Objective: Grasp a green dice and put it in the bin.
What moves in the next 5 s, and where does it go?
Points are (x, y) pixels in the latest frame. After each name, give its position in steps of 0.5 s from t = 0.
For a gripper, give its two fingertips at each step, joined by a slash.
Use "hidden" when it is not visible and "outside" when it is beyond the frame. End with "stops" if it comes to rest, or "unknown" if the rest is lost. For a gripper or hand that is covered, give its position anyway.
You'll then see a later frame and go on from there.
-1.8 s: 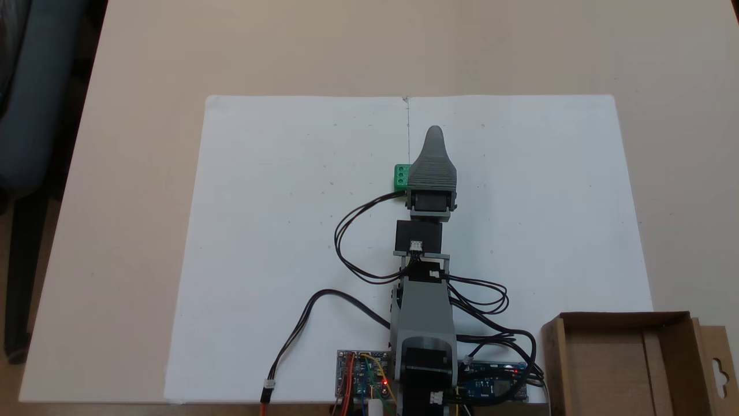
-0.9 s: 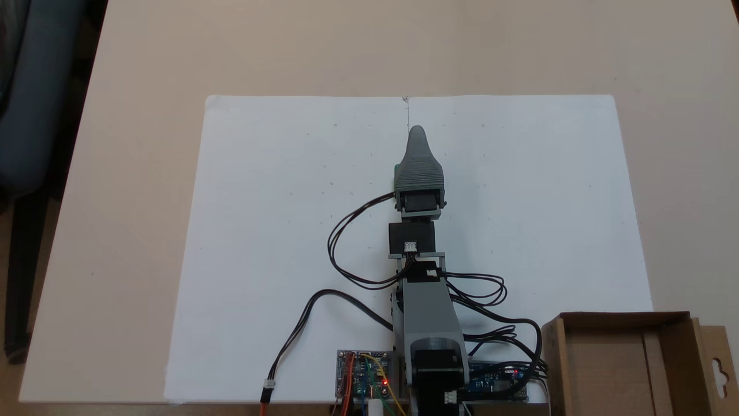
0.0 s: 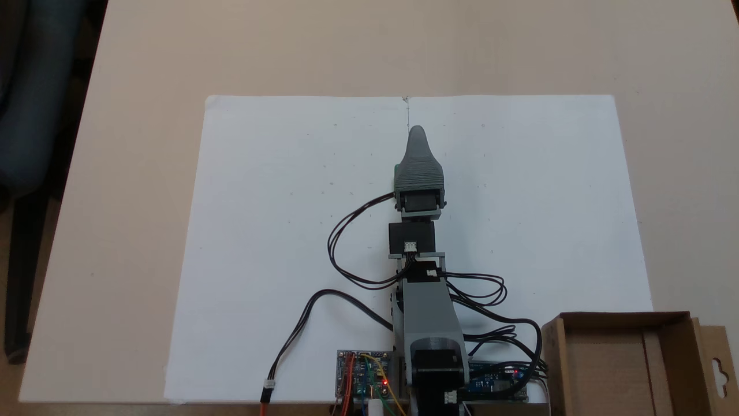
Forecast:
gripper: (420, 141)/(417, 141) (420, 141)/(417, 141) (420, 123)/(418, 130) (417, 86)/(416, 114) (418, 56)/(410, 98) (416, 102)/(410, 148) (428, 91)/(420, 137) (440, 86)/(432, 133) (417, 100)/(415, 146) (413, 109)/(411, 154) (414, 110)/(412, 154)

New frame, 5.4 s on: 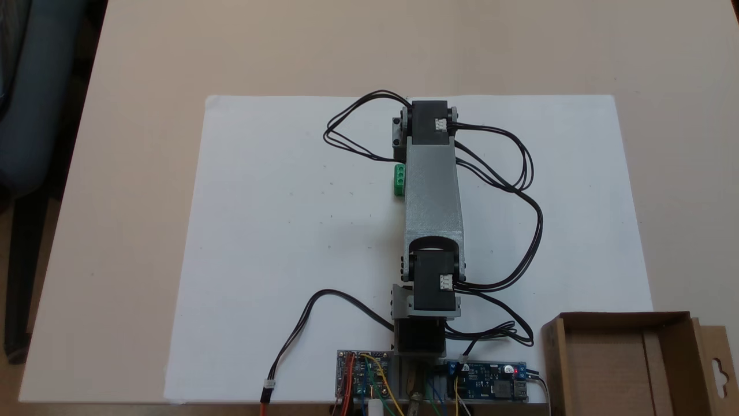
gripper: (422, 117)/(418, 160) (419, 114)/(415, 156) (411, 126)/(409, 165) (412, 130)/(408, 168) (411, 133)/(408, 170) (411, 136)/(408, 171) (407, 142)/(405, 171) (405, 150)/(403, 168) (418, 125)/(415, 145) (481, 85)/(473, 106) (659, 238)/(637, 250)

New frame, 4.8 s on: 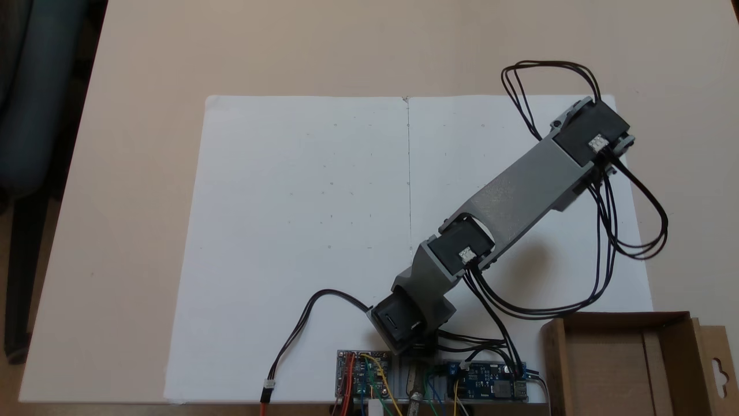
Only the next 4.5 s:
gripper: (609, 164)/(591, 180) (685, 347)/(657, 350) (714, 357)/(659, 362) outside/(707, 220) outside/(522, 46) (439, 60)/(432, 102) (442, 94)/(434, 128) (439, 109)/(432, 133) (437, 132)/(430, 146) (441, 150)/(435, 142)

